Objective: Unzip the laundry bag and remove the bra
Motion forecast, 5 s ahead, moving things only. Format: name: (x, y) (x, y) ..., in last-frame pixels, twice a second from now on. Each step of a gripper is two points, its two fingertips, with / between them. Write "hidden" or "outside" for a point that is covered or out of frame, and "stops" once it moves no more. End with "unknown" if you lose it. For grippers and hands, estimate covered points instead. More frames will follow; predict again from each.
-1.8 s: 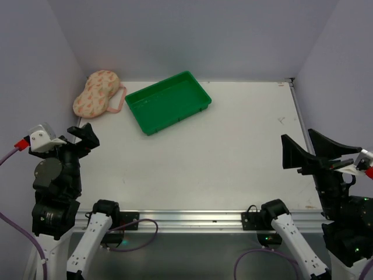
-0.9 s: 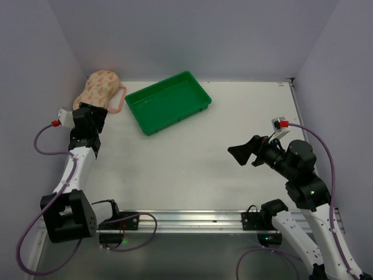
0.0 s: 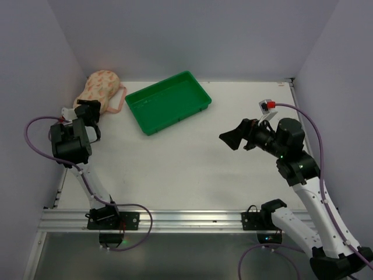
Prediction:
peach floral laundry bag: (98, 94) (108, 68) (140, 51) (204, 120) (209, 153) (204, 156) (205, 155) (206, 155) (206, 157) (205, 158) (216, 151)
robot's left gripper: (93, 117)/(96, 101) (93, 102)/(93, 102) (122, 62)/(122, 62) (196, 130)/(196, 130) (176, 164)/(187, 157) (168, 128)/(186, 129) (181, 147)/(194, 149) (183, 148)/(198, 150) (179, 158)/(190, 158) (183, 171)/(189, 171) (200, 166)/(200, 166)
robot's right gripper: (221, 135)/(235, 132) (219, 134)/(232, 132) (224, 135)/(238, 132) (237, 138)/(252, 140) (228, 156)/(242, 166) (223, 156)/(235, 168) (216, 134)/(228, 145) (221, 119)/(237, 127) (221, 160)/(235, 165) (220, 164)/(233, 168) (220, 166)/(233, 169)

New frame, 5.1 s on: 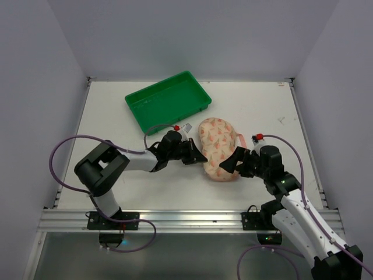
peach floral laundry bag: (220, 149) (225, 134) (224, 131) (223, 131) (220, 132) (220, 135) (220, 141) (227, 142) (225, 139) (223, 140) (225, 145)
robot's left gripper: (207, 160)/(207, 160) (220, 144)/(220, 144) (218, 143)/(218, 143) (219, 143)/(219, 143) (218, 142)/(218, 142) (219, 146)/(219, 146) (207, 149)/(207, 149) (194, 145)/(208, 141) (195, 160)/(207, 154) (198, 153)/(198, 153) (187, 144)/(200, 142)
robot's right gripper: (221, 164)/(234, 167) (219, 164)/(229, 166) (216, 162)/(223, 164) (215, 153)/(222, 155) (219, 152)/(220, 152) (226, 156)/(226, 156) (230, 169)/(230, 169) (214, 173)/(214, 173) (202, 163)/(202, 163) (214, 166)/(214, 166) (211, 170)/(211, 170)

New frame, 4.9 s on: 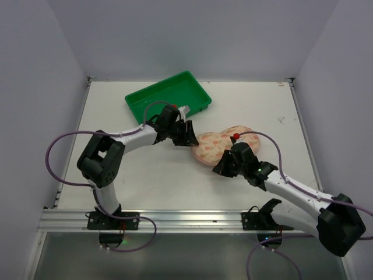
peach floral laundry bag: (226, 145) (222, 147) (220, 148) (205, 149) (220, 150) (227, 152) (226, 152) (225, 147) (226, 145) stops
robot's left gripper: (191, 145)/(198, 144) (181, 157)/(196, 151) (197, 152)/(197, 152) (175, 154)/(175, 154) (195, 129)/(206, 128) (183, 147)/(199, 143) (193, 154)/(203, 150) (204, 154)/(204, 154) (203, 144)/(203, 144) (183, 145)/(198, 140) (195, 153)/(195, 153)
robot's right gripper: (214, 170)/(214, 170) (196, 159)/(196, 159) (197, 160)/(197, 160) (224, 164)/(224, 164) (215, 176)/(215, 176) (197, 162)/(197, 162) (194, 161)/(194, 161) (201, 166)/(201, 166) (217, 179)/(217, 179) (200, 165)/(200, 165) (198, 164)/(198, 164)

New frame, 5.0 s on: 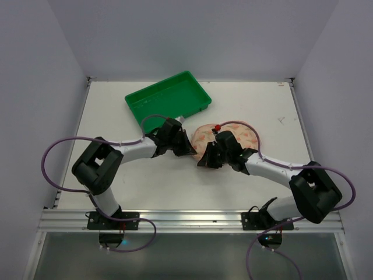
peach floral laundry bag: (226, 143) (217, 149) (211, 152) (199, 145) (198, 144) (198, 144) (200, 144) (209, 147) (206, 147) (214, 153) (215, 153)
robot's left gripper: (195, 153)/(195, 153) (188, 159)/(188, 159) (171, 164)/(188, 160) (169, 135)/(186, 138) (174, 134)/(188, 134) (186, 133)/(187, 133) (195, 128)/(196, 128) (237, 147)/(248, 153) (224, 138)/(242, 147) (228, 151)/(244, 160) (188, 130)/(205, 132)
robot's right gripper: (199, 164)/(199, 164) (214, 170)/(217, 171) (223, 161)/(237, 168) (211, 135)/(226, 136) (218, 133)/(234, 132) (221, 146)/(237, 146) (225, 147)/(241, 147) (250, 139)/(268, 140) (268, 139)/(287, 143) (265, 141)/(284, 145) (247, 146)/(265, 148)

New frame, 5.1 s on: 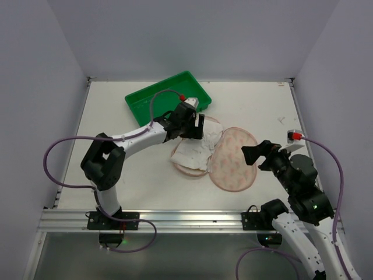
white bra: (198, 145) (198, 141) (192, 133) (174, 98) (174, 97) (170, 101) (167, 101) (165, 100) stops
mustard yellow bra: hidden (198, 144) (198, 144) (198, 144) (198, 144) (198, 144) (198, 144) (198, 144) (198, 144) (198, 144) (197, 130)
robot's left gripper: (187, 133)/(203, 135) (194, 137)/(196, 138) (195, 126)/(195, 126) (170, 73)/(170, 73) (174, 82)/(174, 82) (167, 94)/(167, 94) (156, 89)/(166, 100) (160, 90)/(177, 95) (186, 128)/(202, 133) (194, 138)/(205, 140) (200, 138)/(200, 138)
robot's right gripper: (244, 147)/(261, 149) (241, 148)/(257, 151) (241, 148)/(258, 151) (241, 146)/(258, 148) (236, 143)/(253, 146) (230, 141)/(248, 144) (227, 140)/(245, 143) (230, 139)/(247, 141) (232, 148)/(248, 149) (233, 153)/(248, 155) (234, 157)/(249, 159)

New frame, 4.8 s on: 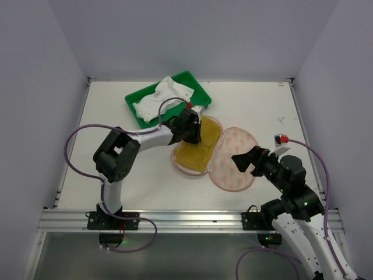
peach floral laundry bag: (215, 153) (215, 153) (215, 153) (215, 153) (215, 153) (215, 153) (215, 153) (215, 153) (214, 153) (220, 149) (232, 146)
mustard yellow bra: (198, 145) (194, 107) (171, 83) (165, 92) (164, 100) (165, 100) (167, 102) stops
robot's left gripper: (201, 140)/(201, 140) (196, 111)/(196, 111) (162, 74)/(162, 74) (164, 91)/(164, 91) (156, 88)/(172, 92) (162, 81)/(179, 85) (171, 100)/(185, 105) (169, 93)/(185, 97) (161, 131)/(178, 133) (156, 128)/(174, 131) (143, 126)/(163, 128)
robot's right gripper: (234, 156)/(249, 158) (236, 157)/(251, 159) (236, 155)/(251, 158) (233, 151)/(249, 156) (238, 147)/(254, 158) (237, 146)/(253, 158) (236, 148)/(251, 159) (249, 150)/(263, 164) (246, 156)/(255, 165) (252, 158)/(252, 158) (257, 130)/(257, 130)

